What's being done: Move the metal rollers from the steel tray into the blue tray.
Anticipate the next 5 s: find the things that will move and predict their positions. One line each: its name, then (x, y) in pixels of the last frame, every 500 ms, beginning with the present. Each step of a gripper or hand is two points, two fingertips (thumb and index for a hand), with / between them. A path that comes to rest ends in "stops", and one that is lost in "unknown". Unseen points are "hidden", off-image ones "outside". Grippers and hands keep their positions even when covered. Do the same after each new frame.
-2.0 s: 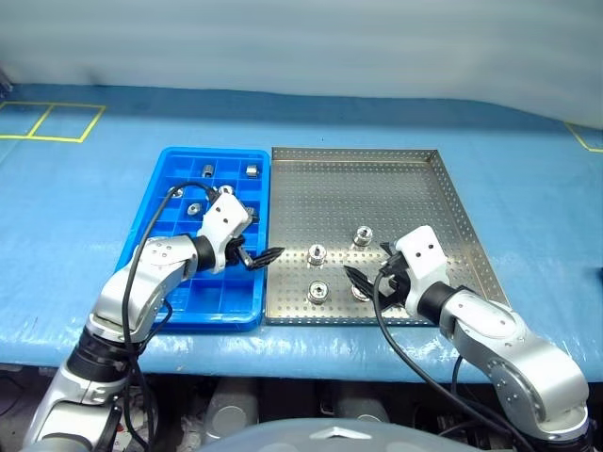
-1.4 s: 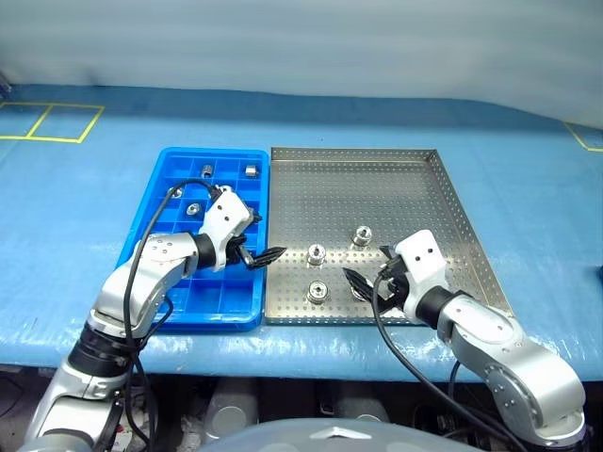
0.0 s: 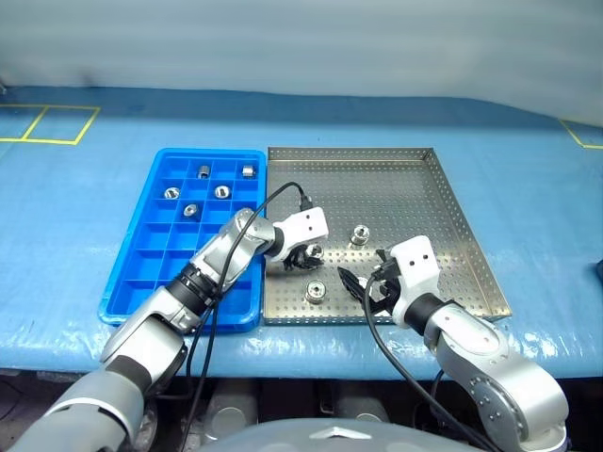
metal roller: (314, 253) (308, 183) (207, 185) (174, 206) hidden hidden (156, 240) (155, 241) (154, 241) hidden hidden
metal roller: (316, 292) (314, 291) (324, 293) (331, 296) (333, 296) (326, 294) (315, 292) (312, 289) (306, 266) (250, 230) (218, 226)
metal roller: (360, 235) (356, 234) hidden (380, 242) (381, 243) hidden (356, 234) (355, 234) (354, 234) (369, 238) (391, 247)
metal roller: hidden hidden (417, 262) (427, 268) (428, 269) (420, 265) (405, 257) (401, 254) (399, 253) (425, 266) (438, 276)
left gripper: (324, 262)/(318, 243) (325, 186)/(309, 173) (220, 183)/(198, 181) (187, 202)/(165, 204) (218, 187)/(169, 186) (276, 211)/(236, 193) (312, 285)/(308, 243) (317, 301)/(320, 268) (313, 277)/(312, 255) (262, 235)/(246, 219) (232, 228)/(208, 217)
right gripper: (337, 266)/(376, 250) (324, 259)/(363, 238) (278, 253)/(309, 219) (268, 266)/(294, 228) (279, 260)/(308, 224) (305, 264)/(340, 235) (330, 276)/(369, 253) (332, 277)/(372, 254) (324, 273)/(363, 247) (293, 276)/(322, 239) (269, 285)/(291, 240)

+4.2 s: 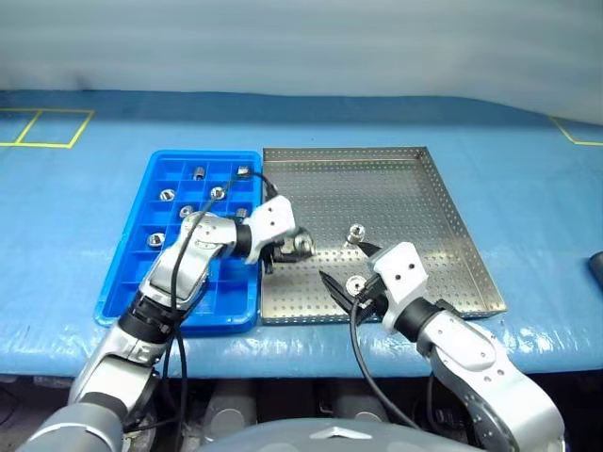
metal roller: (155, 240) hidden hidden (223, 214) hidden (162, 236) (157, 239) (151, 243) (145, 247) hidden (210, 218)
metal roller: (301, 245) (215, 220) (220, 230) (228, 237) (229, 247) hidden hidden hidden (170, 275) (186, 266) (219, 252)
metal roller: (355, 234) (378, 241) (400, 251) (417, 259) (410, 255) (371, 239) (359, 231) (353, 225) (347, 218) (271, 181) (197, 220)
metal roller: hidden (425, 266) (446, 282) (464, 295) (457, 288) (419, 263) (406, 256) (400, 254) (394, 251) (419, 263) (445, 281)
left gripper: (312, 254)/(307, 232) (229, 222)/(204, 211) (234, 231)/(210, 220) (242, 238)/(219, 227) (257, 242)/(216, 216) (329, 229)/(295, 197) (348, 225)/(320, 197) (353, 224)/(331, 202) (359, 222)/(343, 207) (287, 182)/(262, 171) (212, 219)/(185, 213)
right gripper: (319, 270)/(357, 243) (276, 280)/(299, 236) (264, 288)/(285, 243) (254, 295)/(275, 249) (268, 290)/(291, 247) (315, 284)/(349, 255) (330, 275)/(369, 253) (337, 266)/(378, 249) (343, 257)/(388, 244) (292, 255)/(323, 224) (249, 271)/(268, 228)

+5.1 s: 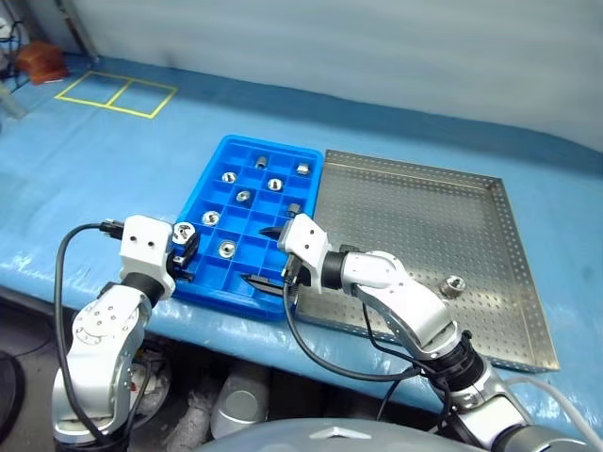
metal roller: (210, 218) (268, 207) (267, 206) (255, 207) hidden hidden (146, 247) hidden hidden hidden (167, 236)
metal roller: (226, 249) hidden (277, 237) (262, 241) (236, 247) (206, 260) (176, 272) hidden hidden hidden (188, 266)
metal roller: (184, 234) (194, 232) (223, 233) (220, 246) (199, 260) (168, 279) (137, 298) hidden hidden hidden hidden
metal roller: hidden hidden hidden hidden (406, 316) (381, 302) (356, 288) (331, 266) (299, 233) (267, 201) (229, 214)
metal roller: (452, 286) (507, 335) (508, 337) (493, 321) (467, 297) (434, 276) (401, 256) (398, 253) (403, 255) (409, 258) (414, 261)
metal roller: hidden (486, 367) (488, 369) (479, 359) hidden hidden (391, 287) hidden hidden hidden hidden
left gripper: (199, 233)/(171, 227) (209, 229)/(182, 224) (241, 233)/(213, 220) (263, 237)/(224, 213) (306, 213)/(278, 180) (330, 253)/(316, 217) (353, 294)/(353, 253) (345, 281)/(340, 246) (316, 242)/(300, 218) (287, 203)/(260, 189) (243, 214)/(221, 202)
right gripper: (241, 276)/(259, 232) (229, 283)/(249, 236) (238, 283)/(258, 238) (256, 275)/(280, 234) (318, 262)/(351, 231) (341, 266)/(380, 241) (363, 269)/(408, 251) (350, 266)/(394, 245) (322, 258)/(362, 232) (295, 250)/(330, 219) (280, 256)/(311, 221)

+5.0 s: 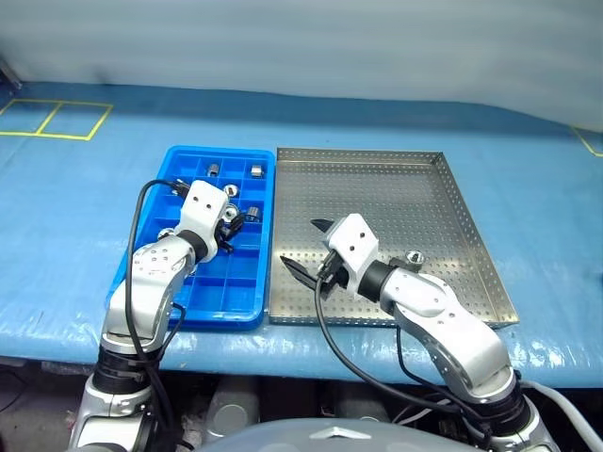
metal roller: (167, 236) (169, 235) hidden (154, 242) (152, 244) (151, 245) (152, 244) hidden (194, 224) (205, 220) (202, 221)
metal roller: (188, 266) hidden hidden (177, 271) (175, 272) (174, 273) (175, 272) hidden (213, 254) (221, 250) hidden
metal roller: hidden hidden hidden (138, 296) (136, 298) (135, 299) (135, 298) hidden hidden hidden (178, 269)
metal roller: (229, 214) (222, 225) hidden (212, 240) (209, 242) (208, 242) (210, 242) (228, 236) (248, 231) (257, 230) (254, 230)
metal roller: (414, 261) (415, 262) (416, 262) (399, 257) (399, 254) (398, 251) (384, 222) (317, 202) (274, 215) (270, 243) (270, 259)
metal roller: hidden hidden hidden (393, 293) (391, 291) (390, 291) (393, 291) hidden hidden (440, 322) hidden
left gripper: (243, 214)/(221, 202) (236, 224)/(214, 216) (297, 208)/(259, 185) (344, 254)/(318, 218) (351, 289)/(332, 246) (358, 304)/(340, 258) (345, 261)/(318, 225) (287, 238)/(249, 210) (268, 248)/(228, 220) (268, 259)/(232, 227) (285, 255)/(253, 222)
right gripper: (280, 256)/(311, 221) (280, 258)/(311, 224) (307, 251)/(343, 223) (370, 242)/(414, 235) (378, 246)/(412, 241) (386, 245)/(410, 242) (374, 218)/(396, 213) (308, 207)/(327, 193) (266, 221)/(284, 206) (261, 250)/(280, 234) (281, 242)/(309, 222)

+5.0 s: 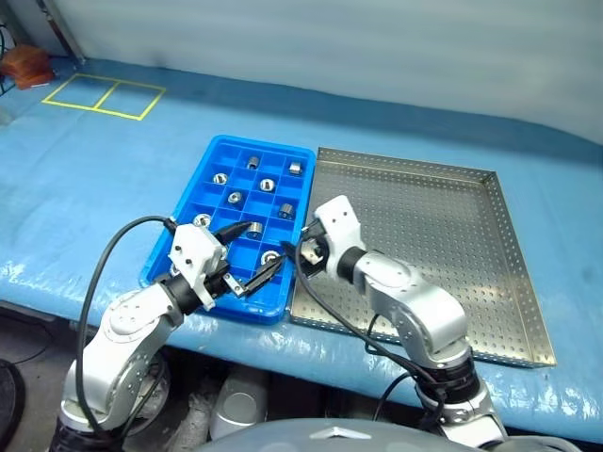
metal roller: (202, 221) (154, 242) (147, 247) (147, 247) (159, 240) (187, 229) (218, 219) (242, 211) (226, 214) (214, 217) (207, 219)
metal roller: hidden (178, 269) (171, 274) (171, 274) (181, 269) hidden hidden (252, 240) (239, 245) (229, 219) hidden
metal roller: (178, 269) (138, 296) (131, 301) (132, 302) (142, 293) (167, 278) (194, 264) (216, 252) (201, 259) hidden hidden
metal roller: (254, 230) (213, 241) (206, 243) (205, 243) (216, 239) (242, 234) (269, 230) (291, 227) (276, 226) hidden hidden
metal roller: (270, 259) hidden hidden hidden (242, 266) hidden hidden hidden (289, 259) (282, 259) (277, 259)
metal roller: hidden (395, 296) (392, 289) (390, 282) (351, 237) (309, 236) (283, 258) (266, 278) (255, 281) (246, 282) (240, 283)
left gripper: (285, 255)/(253, 222) (326, 271)/(301, 232) (332, 277)/(309, 236) (331, 280)/(307, 240) (304, 265)/(273, 230) (276, 259)/(238, 228) (258, 262)/(218, 234) (246, 264)/(204, 237) (258, 266)/(219, 237) (262, 266)/(225, 237) (264, 266)/(227, 237)
right gripper: (281, 242)/(309, 222) (360, 248)/(400, 235) (369, 274)/(408, 264) (374, 277)/(403, 272) (331, 234)/(359, 228) (292, 234)/(317, 224) (267, 258)/(292, 245) (250, 277)/(276, 249) (265, 266)/(293, 239) stops
human hand: outside outside outside outside outside outside outside (398, 202)/(393, 196) (296, 227)/(290, 214) (242, 210)/(237, 200) outside

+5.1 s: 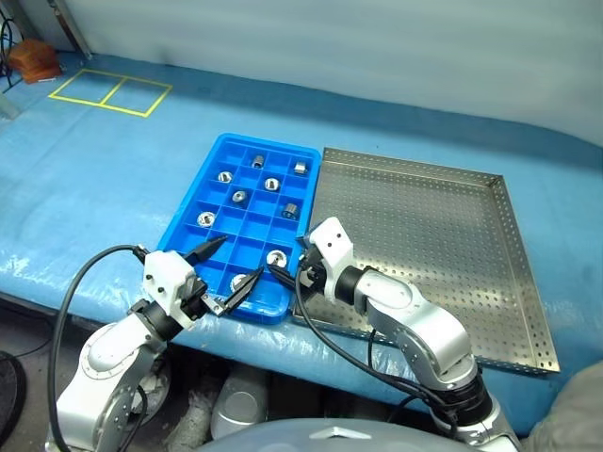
metal roller: (205, 219) (204, 219) (204, 219) (204, 219) (204, 219) (193, 224) (166, 236) (168, 235) (171, 234) (205, 220) (232, 213)
metal roller: hidden (400, 265) (358, 264) (358, 264) (358, 264) hidden (333, 264) (321, 238) (310, 205) (271, 212) (266, 220)
metal roller: hidden hidden hidden hidden hidden hidden (145, 287) (147, 286) (150, 285) (181, 266) (206, 254)
metal roller: hidden hidden hidden (428, 289) (429, 290) hidden (397, 271) hidden hidden (430, 292) (452, 309)
metal roller: (276, 259) (275, 259) (274, 258) (274, 258) (274, 258) (265, 260) (243, 265) (245, 264) (248, 264) (274, 260) (295, 259)
metal roller: (239, 283) (238, 283) (237, 282) (237, 282) (237, 282) (232, 285) hidden hidden hidden (238, 284) (260, 279)
left gripper: (264, 266)/(227, 236) (264, 267)/(228, 236) (265, 269)/(229, 237) (265, 269)/(229, 238) (265, 270)/(231, 239) (282, 253)/(248, 217) (300, 268)/(270, 230) (291, 265)/(261, 230) (281, 259)/(248, 229) (255, 268)/(214, 242) (257, 266)/(216, 242)
right gripper: (267, 265)/(297, 238) (266, 265)/(296, 238) (266, 266)/(295, 238) (265, 266)/(295, 238) (265, 266)/(295, 238) (300, 230)/(334, 209) (306, 249)/(341, 240) (302, 234)/(332, 225) (298, 208)/(320, 197) (262, 219)/(281, 204) (257, 227)/(275, 212)
human hand: outside (406, 258)/(407, 270) (568, 446)/(554, 407) (427, 302)/(413, 280) outside outside outside outside outside outside outside

